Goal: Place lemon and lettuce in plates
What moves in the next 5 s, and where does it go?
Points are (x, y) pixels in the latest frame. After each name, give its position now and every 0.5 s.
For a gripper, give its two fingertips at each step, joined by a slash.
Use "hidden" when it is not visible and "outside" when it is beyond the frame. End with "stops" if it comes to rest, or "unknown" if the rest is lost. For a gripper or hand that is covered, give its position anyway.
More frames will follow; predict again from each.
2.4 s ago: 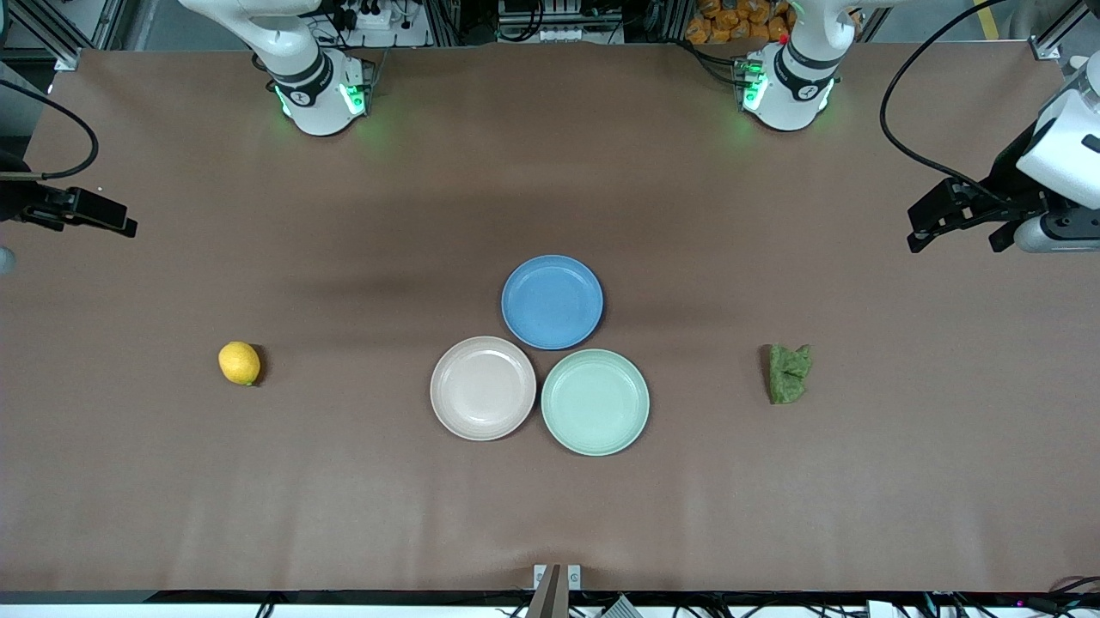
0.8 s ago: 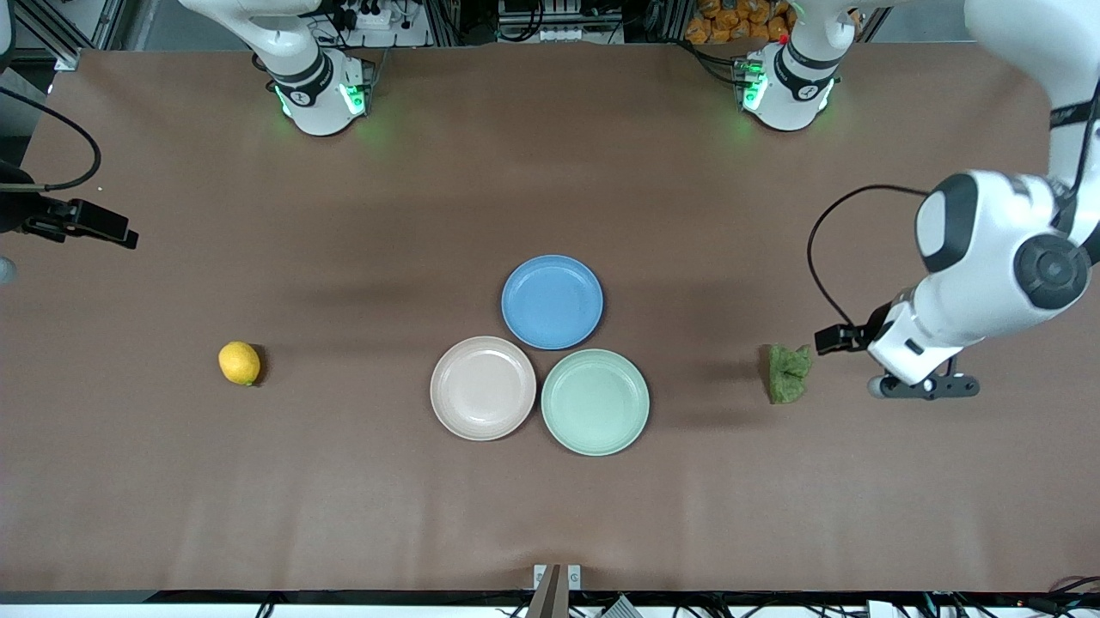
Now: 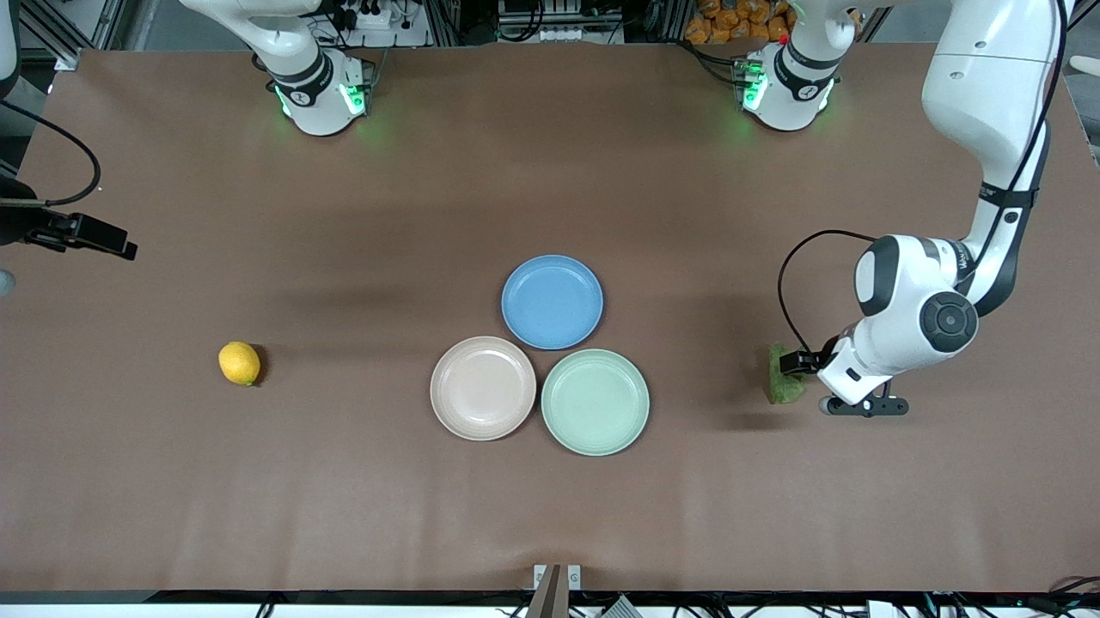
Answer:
green lettuce leaf: (789, 373) (789, 374) (788, 375) (786, 376) (788, 376) (788, 379) (768, 382) (731, 378) (695, 380) (657, 384) (621, 390)
robot's left gripper: (786, 371)/(832, 371) (779, 368)/(824, 368) (771, 371)/(811, 372) (767, 370)/(800, 371) (778, 372)/(791, 373) (783, 377)/(786, 377) (763, 382)/(765, 382) (720, 376)/(722, 376) (687, 376)/(690, 377) (650, 379)/(653, 379) (612, 387)/(614, 387)
robot's right gripper: (70, 246)/(133, 253) (74, 252)/(136, 259) (110, 287)/(168, 293) (132, 309)/(187, 313) (159, 334)/(211, 338) (171, 349)/(220, 351) (184, 356)/(230, 359) (196, 366)/(241, 368) (205, 365)/(249, 368) (215, 364)/(257, 367) (217, 364)/(259, 368)

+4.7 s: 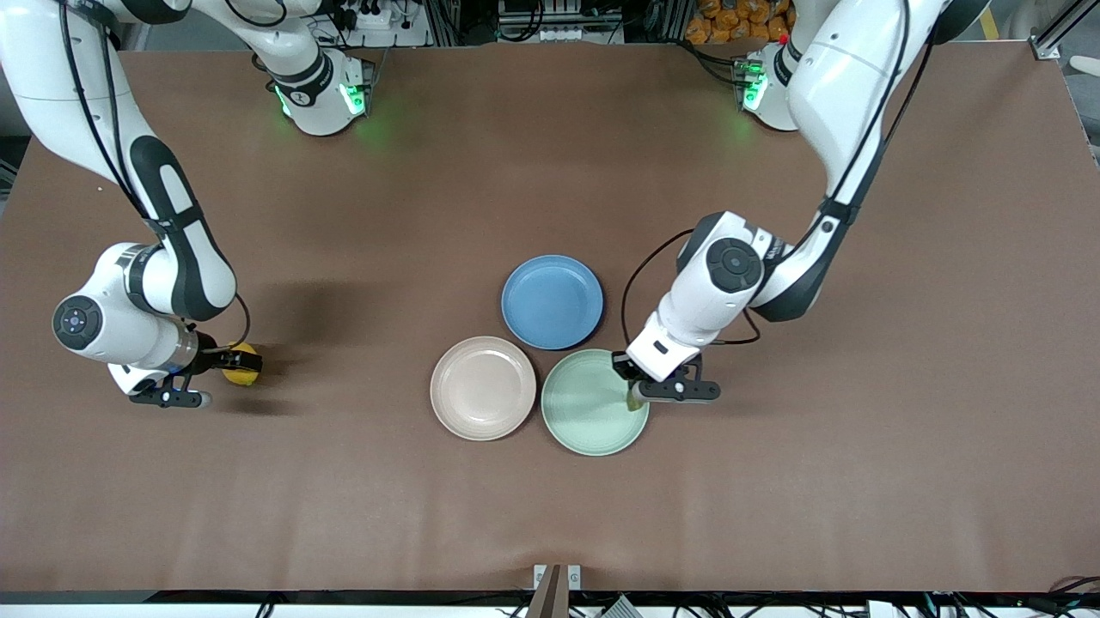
yellow lemon: (239, 362) (239, 363) (239, 364) (238, 365) (237, 366) (236, 366) (236, 368) (262, 373) (302, 379) (350, 378) (395, 373)
green lettuce leaf: (636, 388) (610, 391) (596, 395) (591, 402) stops
robot's left gripper: (630, 383)/(632, 383) (595, 384)/(599, 384) (582, 387)/(610, 386) (581, 398)/(626, 396) (638, 417)/(688, 411) (698, 395)/(755, 391) (819, 353)/(885, 358) (841, 296)/(911, 303) (870, 272)/(937, 275) (887, 253)/(956, 255) (889, 247)/(958, 250)
robot's right gripper: (215, 363)/(257, 367) (218, 367)/(260, 370) (223, 365)/(264, 369) (227, 366)/(263, 369) (232, 367)/(262, 370) (233, 367)/(263, 369) (226, 370)/(257, 372) (252, 378)/(283, 378) (291, 381)/(324, 383) (339, 378)/(374, 380) (378, 372)/(413, 371)

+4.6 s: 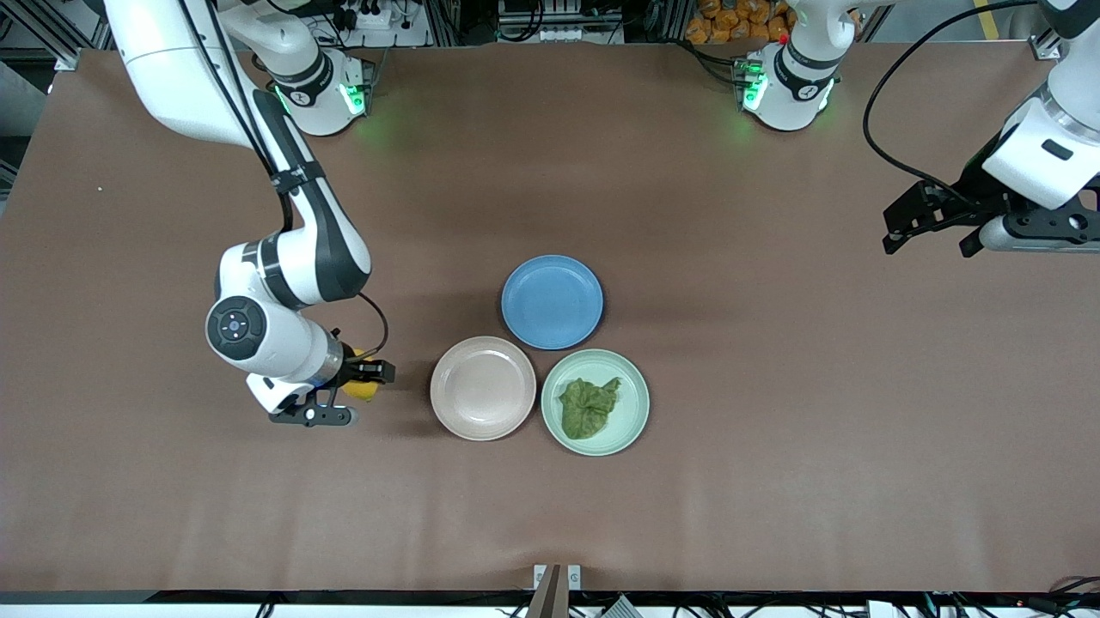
yellow lemon: (359, 376) (407, 371) (450, 382) (466, 387) (477, 402) (478, 402) (470, 406) (475, 404) stops
robot's right gripper: (348, 377)/(383, 378) (392, 371)/(426, 370) (439, 389)/(472, 385) (453, 393)/(486, 388) (446, 393)/(491, 386) (446, 394)/(491, 387) (437, 394)/(484, 388) (393, 392)/(442, 389) (339, 396)/(389, 390) (245, 387)/(296, 383) (178, 379)/(232, 380)

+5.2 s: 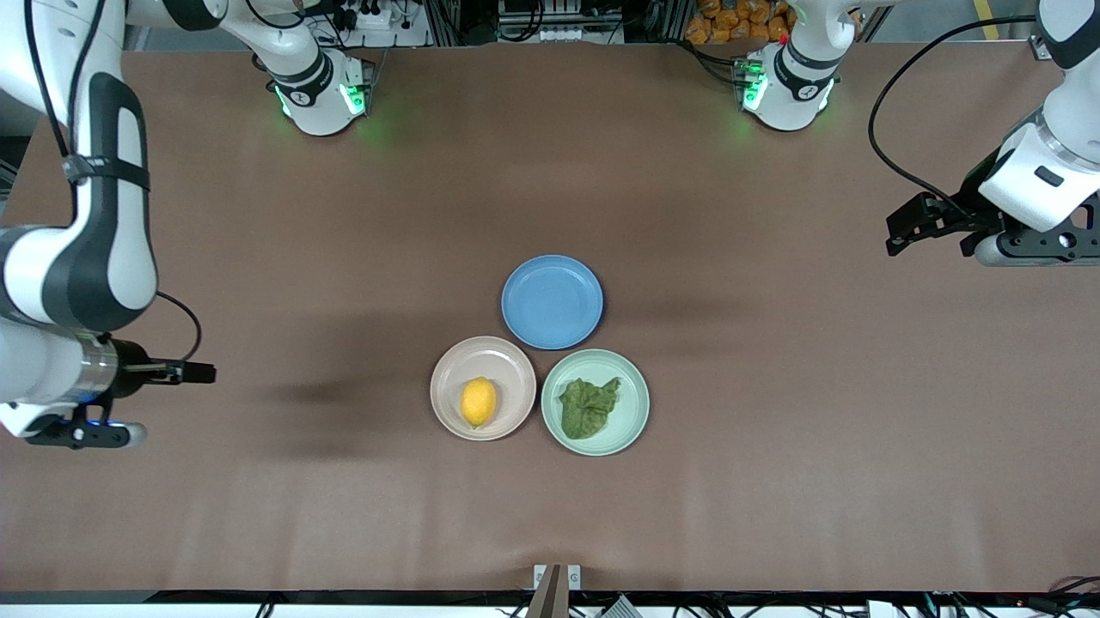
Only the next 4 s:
robot's left gripper: (891, 251)/(958, 251) (891, 252)/(959, 252) (894, 253)/(962, 252) (902, 252)/(971, 251) (906, 252)/(976, 250) (918, 250)/(990, 249) (917, 244)/(989, 243) (913, 231)/(985, 230) (912, 230)/(984, 229)
robot's right gripper: (155, 373)/(211, 375) (108, 349)/(170, 351) (47, 303)/(116, 307) (12, 275)/(82, 277) (38, 261)/(105, 263) (45, 257)/(111, 260) stops

